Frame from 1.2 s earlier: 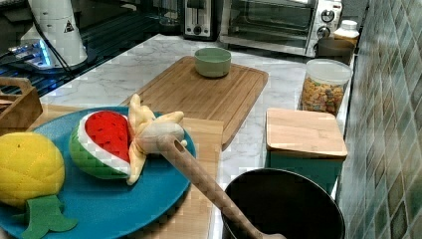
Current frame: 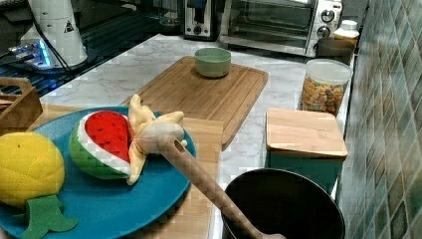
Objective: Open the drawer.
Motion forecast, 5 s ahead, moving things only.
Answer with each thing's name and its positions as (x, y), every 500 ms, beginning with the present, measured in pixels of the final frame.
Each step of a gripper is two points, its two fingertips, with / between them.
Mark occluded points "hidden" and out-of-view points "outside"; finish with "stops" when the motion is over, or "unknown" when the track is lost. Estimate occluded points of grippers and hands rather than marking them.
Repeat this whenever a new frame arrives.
wooden drawer: hidden hidden hidden hidden hidden hidden hidden hidden hidden (102, 159) (120, 127)
black robot gripper: outside (180, 41)/(201, 27) (150, 68)/(171, 54) (128, 92)/(149, 77) (122, 104)/(145, 89) (121, 113)/(145, 99) (119, 121)/(145, 108) (120, 124)/(140, 114) (121, 127)/(136, 119) (125, 124)/(135, 119) (141, 100)/(150, 96)

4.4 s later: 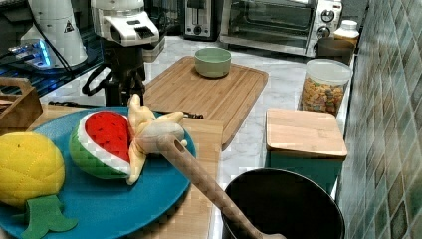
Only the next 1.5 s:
wooden drawer: (99, 165) (117, 133) (129, 112) (132, 106)
black robot gripper: (121, 129)/(132, 123) (138, 105)/(147, 100) (148, 88)/(157, 84) (149, 82)/(160, 77)

